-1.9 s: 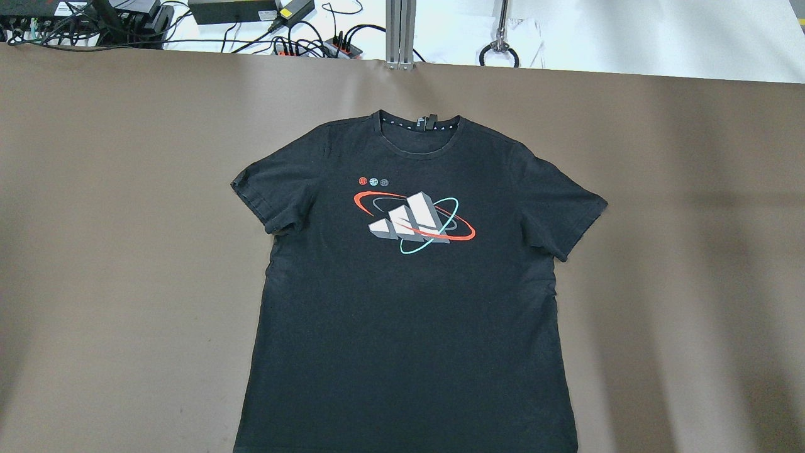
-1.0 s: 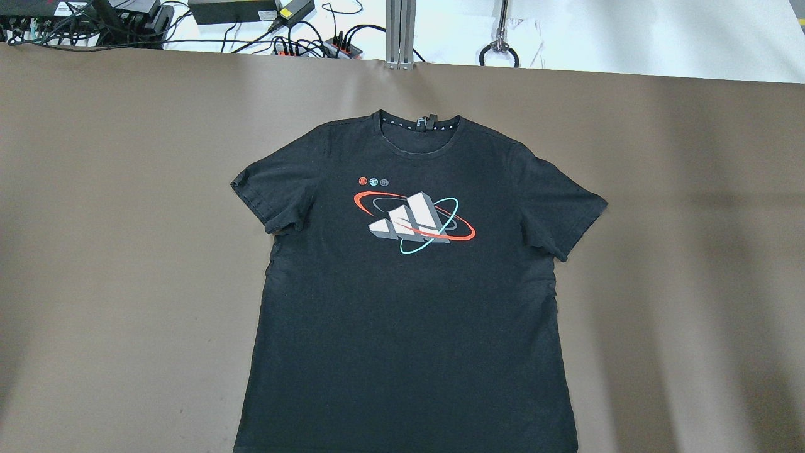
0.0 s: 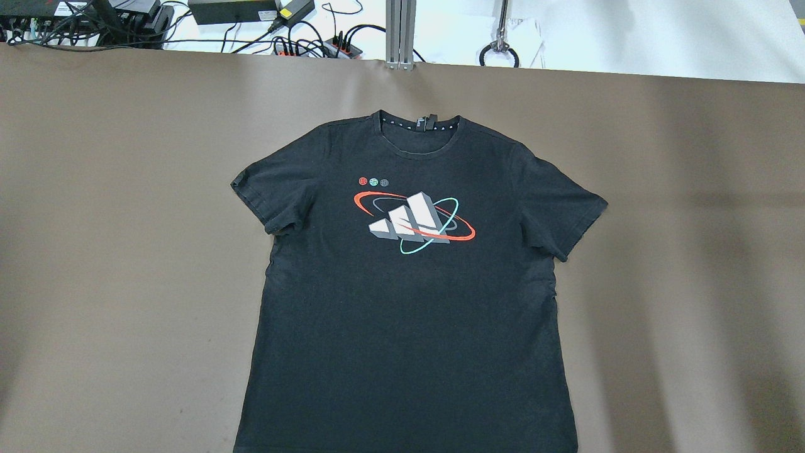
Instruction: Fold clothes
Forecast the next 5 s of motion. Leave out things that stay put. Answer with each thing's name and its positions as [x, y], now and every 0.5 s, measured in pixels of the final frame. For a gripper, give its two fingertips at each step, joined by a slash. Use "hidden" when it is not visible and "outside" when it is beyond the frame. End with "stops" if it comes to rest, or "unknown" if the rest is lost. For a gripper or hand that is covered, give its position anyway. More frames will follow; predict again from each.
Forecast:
robot's right gripper: outside outside [704, 167]/[749, 165] [635, 174]/[671, 177] [611, 192]/[641, 194] [601, 200]/[627, 201] [595, 202]/[617, 203] [602, 204]/[606, 204] [588, 191]/[588, 191] [541, 194]/[542, 194] [499, 188]/[499, 188]

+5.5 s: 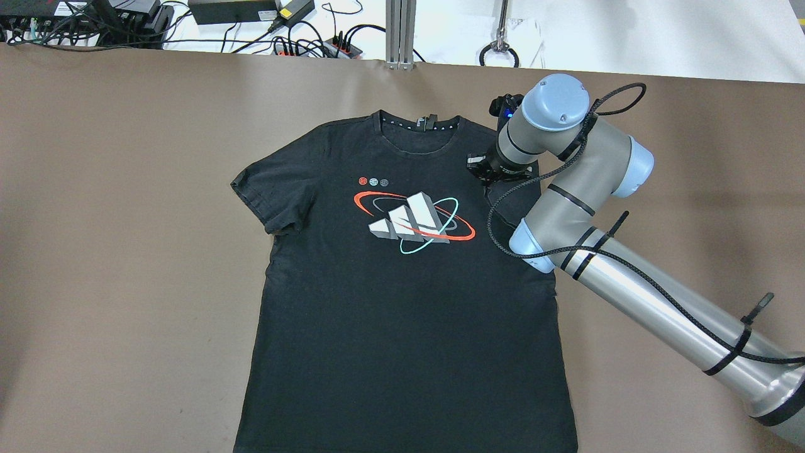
robot's left gripper: outside outside outside outside outside outside outside outside outside outside outside/[16, 138]
robot's right gripper: [485, 183]/[486, 183] [481, 189]/[481, 189] [475, 198]/[476, 198] [473, 198]/[473, 198] [469, 197]/[471, 197] [456, 192]/[491, 197] [478, 205]/[517, 211] [485, 241]/[524, 248] [486, 256]/[526, 264] [494, 262]/[537, 270] [500, 259]/[544, 268]

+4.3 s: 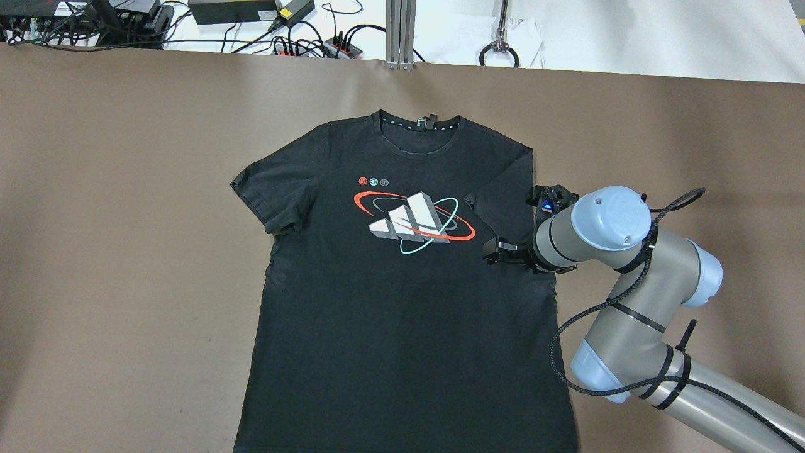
robot's left gripper: outside outside [90, 124]/[134, 135] [198, 149]/[227, 156] [227, 167]/[246, 171] [230, 176]/[246, 179] [236, 181]/[246, 183] [256, 170]/[256, 170] [303, 173]/[303, 173] [342, 164]/[342, 164] [349, 174]/[350, 174]
robot's right gripper: [491, 261]/[533, 269] [497, 261]/[541, 269] [503, 255]/[546, 264] [502, 251]/[545, 260] [501, 251]/[545, 259] [501, 250]/[545, 259] [502, 248]/[546, 257] [503, 248]/[546, 257] stops

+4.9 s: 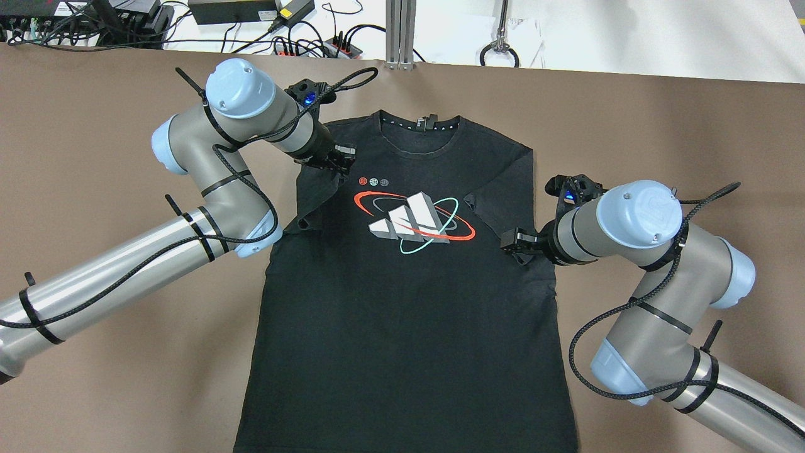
robot's left gripper: [348, 170]/[348, 170] [358, 189]/[360, 189] [333, 194]/[365, 193] [308, 226]/[346, 224] [289, 250]/[328, 249] [262, 280]/[301, 273] [234, 320]/[276, 307] [239, 334]/[281, 321] [239, 335]/[281, 322] [241, 336]/[283, 323] [245, 342]/[287, 329]
robot's right gripper: [509, 250]/[552, 259] [508, 250]/[551, 259] [509, 251]/[551, 260] [509, 252]/[552, 260] [510, 252]/[553, 261] [528, 275]/[572, 286] [538, 342]/[579, 366] [550, 439]/outside outside outside outside

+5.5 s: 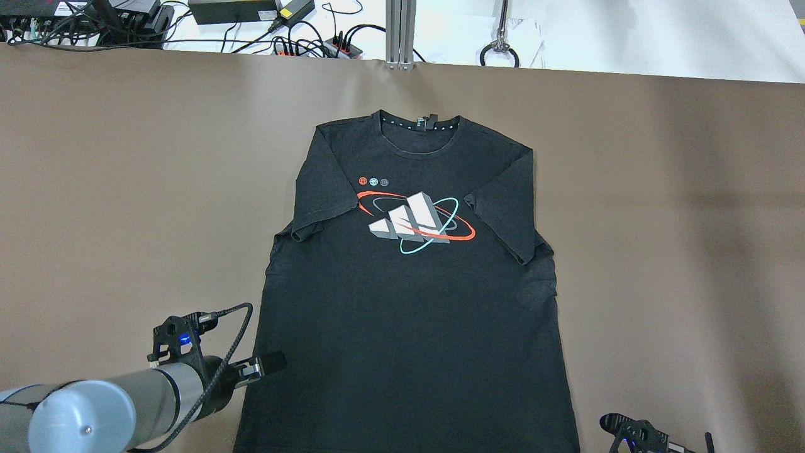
black printed t-shirt: [411, 292] [411, 292] [411, 292] [411, 292] [411, 292] [410, 292] [411, 266] [413, 239] [414, 213] [416, 205] [416, 195]
robot's left gripper: [243, 374]/[286, 359] [238, 430]/[270, 419] outside/[254, 445] outside/[251, 451] [243, 450]/[245, 449] [240, 439]/[241, 438] [269, 319]/[271, 318] [283, 207]/[284, 206] [265, 150]/[266, 149] [279, 138]/[280, 138] [292, 122]/[293, 121]
robot's right gripper: outside outside outside outside outside outside [561, 348]/[562, 349] [559, 236]/[560, 237] [573, 177]/[574, 178] [568, 155]/[569, 156] [560, 141]/[563, 144]

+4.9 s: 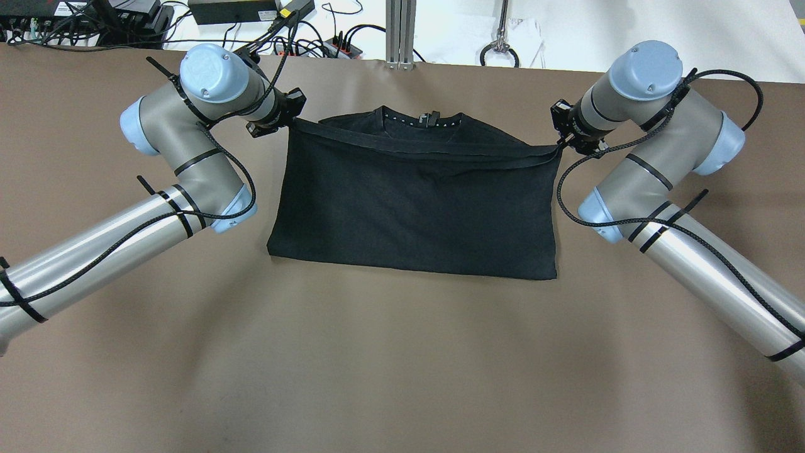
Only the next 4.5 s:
black printed t-shirt: [416, 195] [415, 194] [415, 194] [415, 194] [415, 194] [415, 194] [414, 198] [432, 271] [434, 335] [434, 345]
robot's left gripper: [292, 124]/[293, 123] [280, 123]/[302, 108] [274, 125]/[307, 101] [275, 123]/[308, 99] [278, 117]/[311, 93] [276, 116]/[309, 91] [275, 115]/[308, 91] [275, 117]/[309, 92] [280, 118]/[313, 93] [292, 130]/[327, 104]
robot's right gripper: [561, 142]/[564, 145] [545, 125]/[563, 144] [544, 168]/[565, 191] [543, 237]/[566, 261] [538, 260]/[560, 282] [540, 265]/[559, 283] [539, 283]/[540, 284] [525, 388]/[526, 389] outside [492, 427]/outside

